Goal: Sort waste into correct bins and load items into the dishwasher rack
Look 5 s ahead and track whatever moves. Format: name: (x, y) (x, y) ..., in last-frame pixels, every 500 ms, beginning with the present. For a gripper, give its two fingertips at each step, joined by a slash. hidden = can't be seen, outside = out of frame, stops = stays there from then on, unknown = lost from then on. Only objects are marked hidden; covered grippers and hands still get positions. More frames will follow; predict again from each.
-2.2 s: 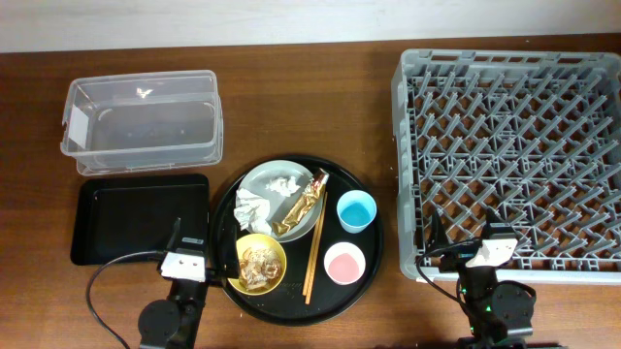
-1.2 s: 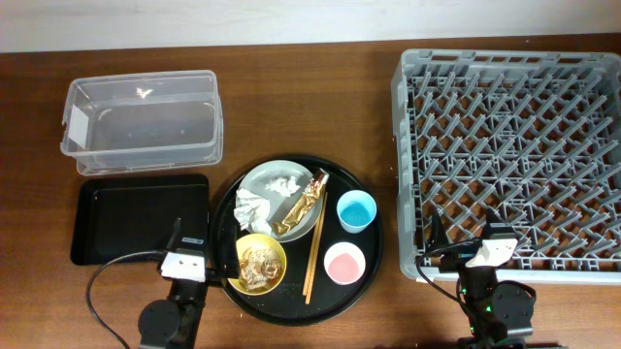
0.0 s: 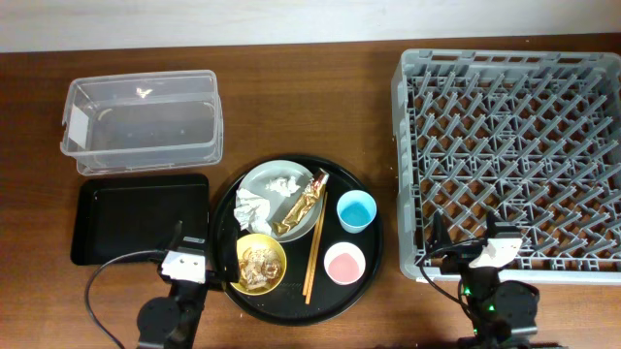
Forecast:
large crumpled white napkin: (252, 210) (252, 210) (252, 210) (253, 211) (257, 213) (260, 214) (261, 214) (253, 201) (218, 140) hidden hidden
robot's left gripper: (183, 222)/(234, 231) (184, 209)/(236, 219) (201, 194)/(250, 203) (228, 200)/(269, 205) (243, 208)/(274, 212) (238, 195)/(270, 201) (256, 206)/(277, 211) (262, 212)/(262, 212) (210, 124)/(210, 124) (171, 104)/(201, 103) (249, 147)/(274, 152)
robot's right gripper: (437, 213)/(486, 213) (446, 212)/(499, 215) (440, 218)/(492, 222) stops

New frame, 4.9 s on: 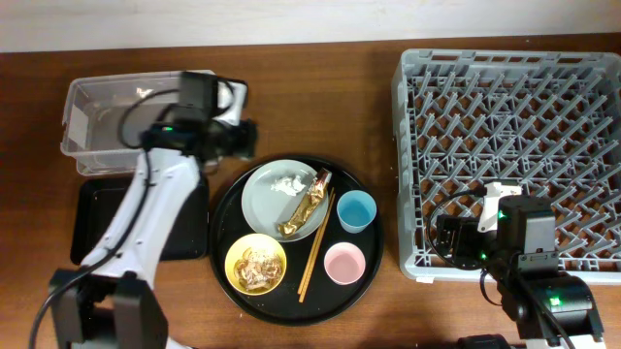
small crumpled white tissue: (288, 184) (276, 172) (230, 125) (206, 141) hidden (202, 147) (202, 147) hidden (202, 147) hidden (202, 147)
gold foil wrapper: (307, 204) (307, 204) (307, 204) (307, 204) (307, 204) (307, 204) (285, 183) (228, 128) (191, 123) hidden (191, 123)
robot's left gripper: (231, 133)/(256, 136) (281, 190)/(281, 190) (226, 130)/(226, 130) (176, 126)/(204, 124) (244, 145)/(288, 153) (290, 204)/(318, 214) (294, 216)/(294, 216) (229, 130)/(229, 130) (151, 115)/(182, 112) (225, 173)/(254, 175) (258, 237)/(287, 235)

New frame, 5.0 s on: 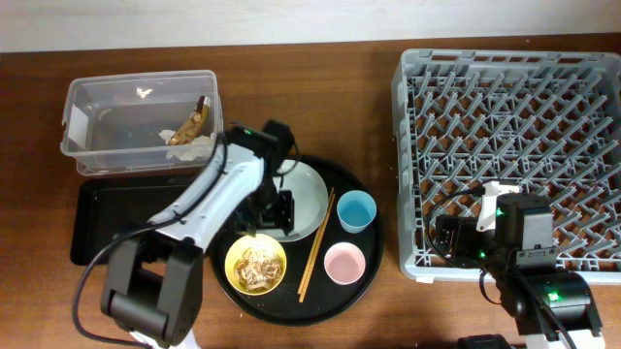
yellow bowl: (256, 264) (247, 259) (226, 246) (187, 220) (161, 203) (153, 199) (145, 191) (143, 187) (144, 188) (168, 187) (246, 180)
rice and food scraps: (258, 269) (248, 264) (226, 251) (187, 226) (159, 214) (149, 222) (143, 226) stops
robot's left gripper: (258, 237)/(287, 235) (273, 256)/(279, 255) (270, 252)/(270, 252) (219, 205)/(219, 205) (180, 190)/(180, 190) (162, 185)/(162, 185) (147, 179)/(147, 179) (146, 177)/(146, 177) (146, 177)/(146, 177) (172, 178)/(172, 178) (266, 183)/(266, 183)

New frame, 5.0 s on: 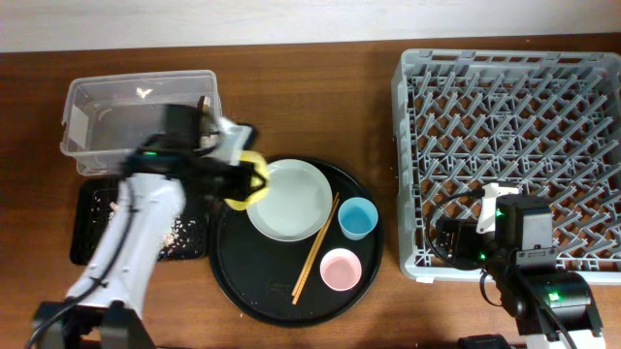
yellow bowl: (246, 180) (299, 195) (297, 207) stops
blue cup: (357, 218) (357, 218) (357, 218) (355, 229) (359, 212) (363, 188) (368, 170) (371, 174) (371, 174) (378, 173) (415, 167)
robot's left gripper: (266, 183)/(266, 183) (314, 200)/(317, 201) (318, 189)/(334, 196) (343, 210)/(359, 221) (347, 222)/(347, 222) (325, 153)/(325, 153) (356, 169)/(356, 169) (358, 171)/(358, 171) (358, 171)/(358, 171) (359, 172)/(359, 172) (351, 174)/(356, 175)
robot's right gripper: (438, 224)/(489, 228) (438, 225)/(489, 228) (438, 225)/(489, 229) (438, 225)/(489, 229) (438, 225)/(489, 229) (416, 206)/(462, 204) (371, 206)/(395, 182) (368, 207)/(380, 172) (369, 202)/(380, 169) (370, 198)/(379, 169) (370, 198)/(380, 175)

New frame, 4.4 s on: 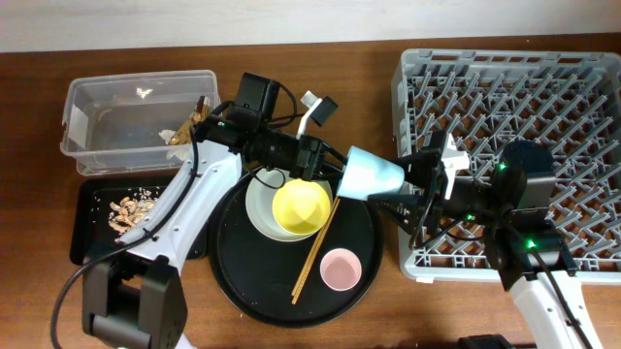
blue cup: (371, 174) (408, 168) (445, 162) (522, 184) (570, 203) (588, 196) (581, 207) (572, 220) stops
pink cup: (341, 269) (341, 269) (341, 269) (341, 269) (341, 269) (341, 269) (341, 269) (341, 269) (341, 269) (340, 270) (341, 254)
robot's left gripper: (359, 172)/(359, 172) (356, 171)/(359, 173) (284, 177)/(299, 176) (255, 166)/(272, 166) (254, 166)/(271, 166) (254, 166)/(272, 166) (254, 166)/(272, 166) (256, 167)/(276, 167) (298, 215)/(319, 222) (315, 261)/(336, 274) (326, 264)/(326, 264)
robot's right gripper: (370, 198)/(380, 168) (370, 199)/(378, 173) (398, 196)/(417, 187) (546, 181)/(572, 196) (571, 202)/(593, 222) (599, 180)/(619, 201) (579, 194)/(607, 220) (554, 179)/(583, 214) (466, 182)/(511, 200) (452, 186)/(499, 199) (452, 186)/(499, 199)

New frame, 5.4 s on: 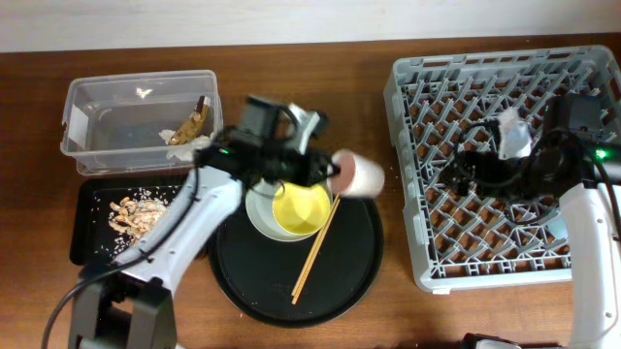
pink cup: (356, 175) (371, 170) (374, 171) (374, 172) (388, 172) (453, 158) (535, 157) (580, 158) (570, 164) (560, 170) (560, 170)
robot's left gripper: (341, 171)/(341, 171) (363, 161)/(363, 161) (362, 166)/(362, 166) (362, 167)/(362, 167) (360, 165)/(363, 168) (288, 193)/(304, 192) (264, 186)/(281, 186) (263, 186)/(281, 186) (261, 186)/(281, 186) (212, 201)/(236, 194) (178, 208)/(208, 193)
robot's right gripper: (437, 177)/(478, 183) (385, 188)/(401, 159) (373, 193)/(378, 163) (374, 191)/(379, 165) (378, 193)/(387, 172) (472, 154)/(499, 158) (570, 127)/(596, 143) (562, 143)/(601, 172) (544, 139)/(573, 166) (423, 126)/(457, 134) (317, 185)/(347, 177)

